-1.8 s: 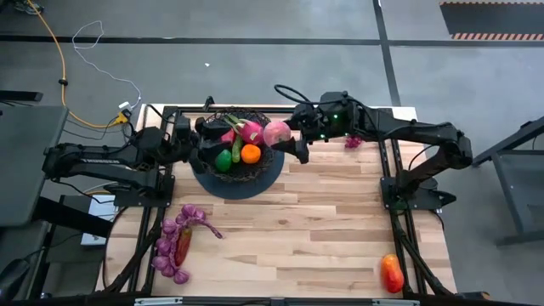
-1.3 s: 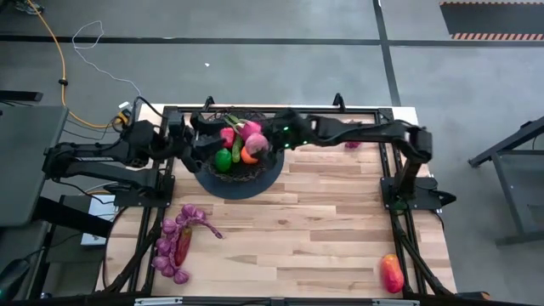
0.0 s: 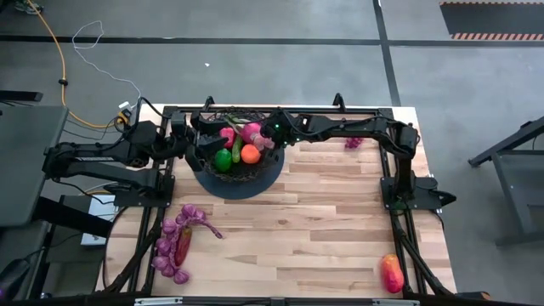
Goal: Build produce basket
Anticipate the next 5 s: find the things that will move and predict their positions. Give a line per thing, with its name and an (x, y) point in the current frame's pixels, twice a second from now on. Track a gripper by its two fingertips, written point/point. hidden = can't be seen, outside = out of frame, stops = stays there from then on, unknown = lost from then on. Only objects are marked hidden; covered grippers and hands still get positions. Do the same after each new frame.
robot's left gripper: (228, 125)/(228, 139) (228, 124)/(228, 139) (229, 127)/(230, 141) (231, 131)/(231, 146) (231, 131)/(231, 146) (232, 132)/(233, 146) (242, 140)/(243, 154) stops
robot's right gripper: (260, 153)/(267, 136) (260, 147)/(267, 129) (290, 155)/(296, 139) (303, 149)/(304, 134) (303, 150)/(304, 134) (303, 154)/(304, 141) (352, 226)/(368, 216) (378, 263)/(401, 258) (375, 266)/(399, 261) (374, 264)/(397, 257) (369, 261)/(391, 255)

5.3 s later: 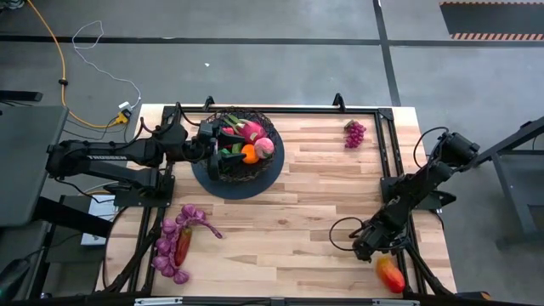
red-orange mango: (390, 275) (390, 275) (390, 275) (390, 275) (390, 275) (390, 275) (390, 275) (389, 279) (389, 279) (368, 258) (343, 232)
robot's right gripper: (371, 262)/(393, 256) (371, 262)/(393, 256) (370, 264)/(392, 256) (370, 265)/(391, 257) (370, 266)/(392, 258) (381, 272)/(404, 264) (373, 267)/(397, 261) (375, 276)/(398, 270) (374, 277)/(396, 270) (378, 276)/(391, 271) (346, 245)/(357, 242)

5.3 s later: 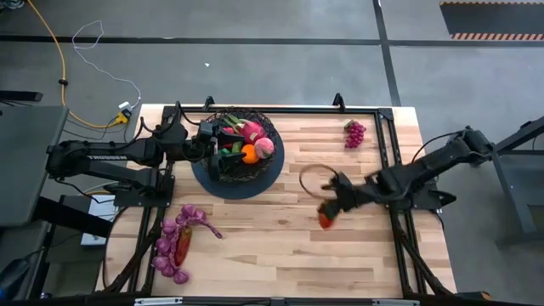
red-orange mango: (327, 216) (310, 182) (298, 152) (297, 145) (279, 146) (264, 147) (257, 149) stops
robot's left gripper: (245, 140)/(246, 155) (245, 142)/(246, 155) (245, 139)/(245, 152) (246, 137)/(246, 150) (255, 129)/(256, 148) (238, 113)/(239, 133) (239, 114)/(240, 133) (239, 114)/(240, 134) (239, 114)/(240, 133) (240, 120)/(241, 138) (236, 128)/(235, 145)
robot's right gripper: (319, 211)/(328, 206) (292, 161)/(298, 155) (293, 153)/(298, 144) (292, 146)/(297, 137) (275, 144)/(280, 135) (259, 147)/(265, 139) (253, 152)/(258, 143) stops

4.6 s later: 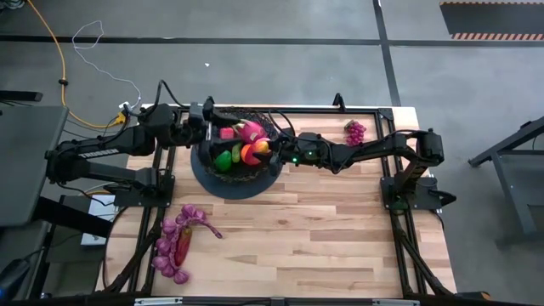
red-orange mango: (257, 152) (257, 153) (257, 155) (257, 159) (257, 161) (255, 163) (245, 173) stops
robot's left gripper: (241, 122)/(240, 140) (233, 129)/(231, 146) (224, 126)/(223, 141) (233, 128)/(233, 142) stops
robot's right gripper: (253, 154)/(258, 145) (253, 155)/(259, 146) (255, 160)/(261, 151) (254, 165)/(259, 155) (252, 160)/(259, 153) (252, 161)/(259, 154) (252, 161)/(260, 149) (271, 160)/(277, 144) (275, 163)/(279, 146) (287, 163)/(291, 145) (309, 165)/(316, 146)

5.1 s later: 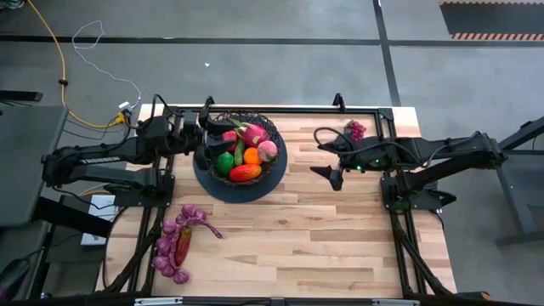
robot's left gripper: (235, 128)/(235, 142) (243, 135)/(242, 150) (241, 129)/(242, 143) (249, 126)/(253, 143) (258, 129)/(262, 151) (258, 135)/(260, 158) (243, 140)/(246, 159) (216, 172)/(225, 186) (180, 205)/(197, 218) (171, 217)/(188, 233) (161, 220)/(176, 237)
robot's right gripper: (310, 167)/(318, 147) (324, 168)/(332, 149) (335, 157)/(337, 143) (337, 155)/(339, 139) (337, 155)/(339, 139) (335, 158)/(338, 144) (329, 161)/(333, 147) (329, 161)/(333, 149) (330, 167)/(335, 153) stops

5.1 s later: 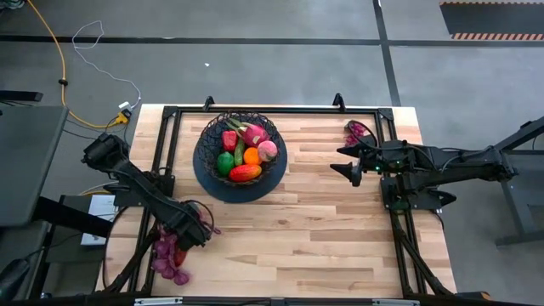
purple garlic string: (176, 243) (186, 233) (203, 215) (224, 187) (231, 155) (224, 146) stops
robot's left gripper: (162, 221)/(176, 239) (163, 226)/(172, 238) (177, 212)/(185, 223) (210, 175)/(219, 185) (214, 129)/(224, 140) (216, 126)/(224, 137) (217, 125)/(224, 139) (224, 111)/(235, 127) (227, 100)/(241, 114) (242, 118)/(253, 133) (243, 146)/(246, 162)

